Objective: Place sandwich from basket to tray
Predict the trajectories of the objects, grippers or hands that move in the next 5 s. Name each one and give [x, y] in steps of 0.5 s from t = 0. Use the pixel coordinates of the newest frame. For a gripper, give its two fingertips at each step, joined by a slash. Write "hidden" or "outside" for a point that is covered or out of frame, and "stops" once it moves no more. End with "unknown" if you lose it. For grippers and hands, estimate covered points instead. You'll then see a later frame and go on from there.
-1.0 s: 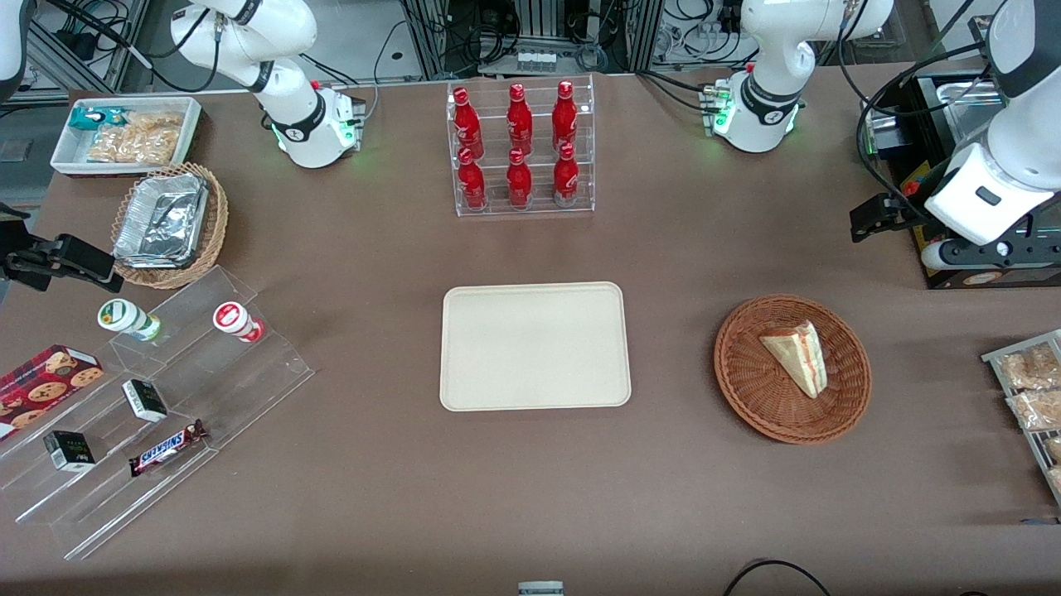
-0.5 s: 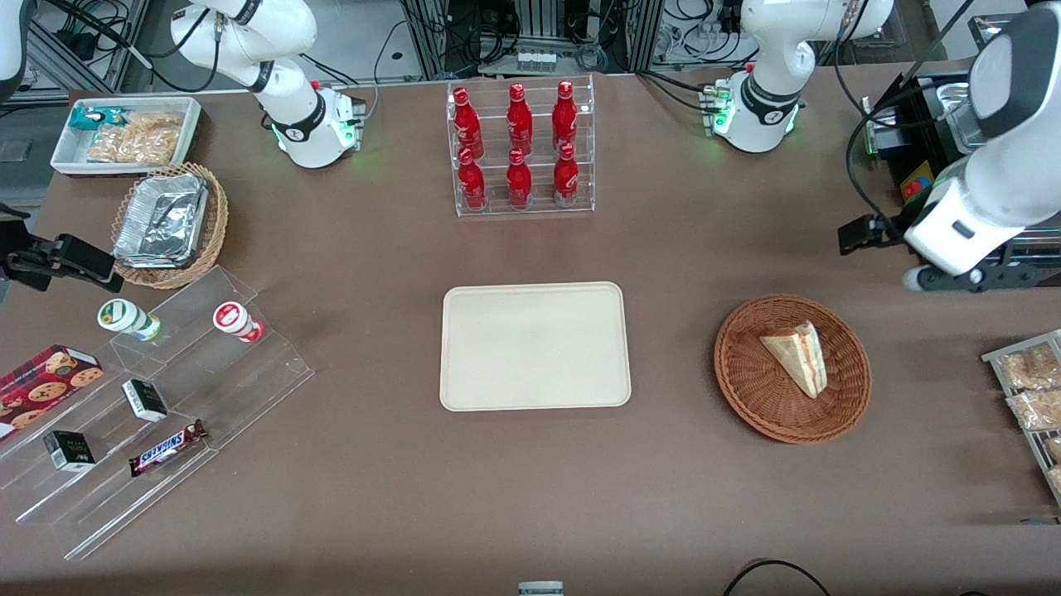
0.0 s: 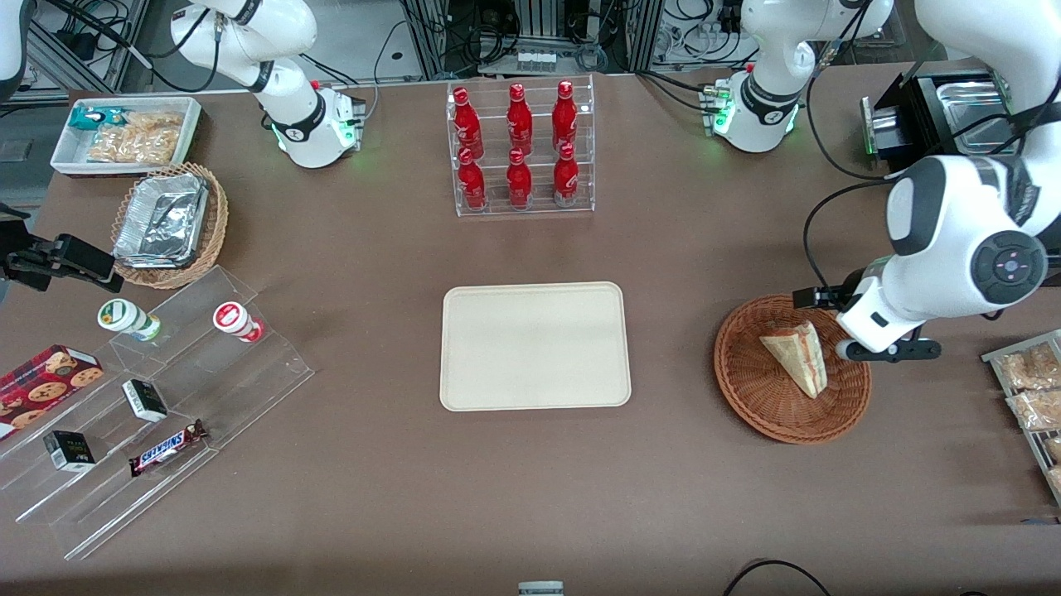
triangular sandwich: [799, 356] [799, 359] [799, 362] [798, 360] [796, 357] [768, 344] [688, 346] [621, 348] [570, 343] [542, 339] [540, 338]
gripper: [801, 302]/[854, 301] [787, 319]/[835, 315] [782, 339]/[822, 322] [778, 355]/[811, 333] [786, 349]/[798, 342] [781, 324]/[789, 322] [688, 323]/[696, 323] [613, 322]/[621, 322] [564, 318]/[572, 318] [538, 316]/[545, 315] [536, 318]/[543, 317]

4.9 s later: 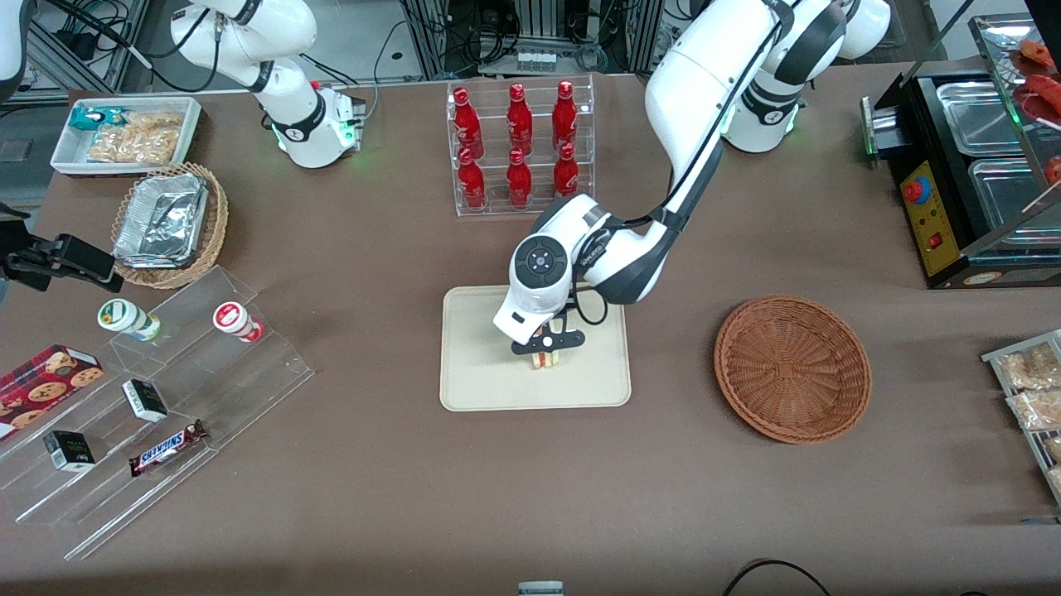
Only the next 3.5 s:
gripper: [537, 316]/[544, 315] [533, 322]/[540, 321] [520, 322]/[548, 319] [524, 311]/[572, 306] [579, 301]/[629, 290] [645, 318]/[696, 302] [718, 317]/[771, 303] [790, 271]/[848, 269]

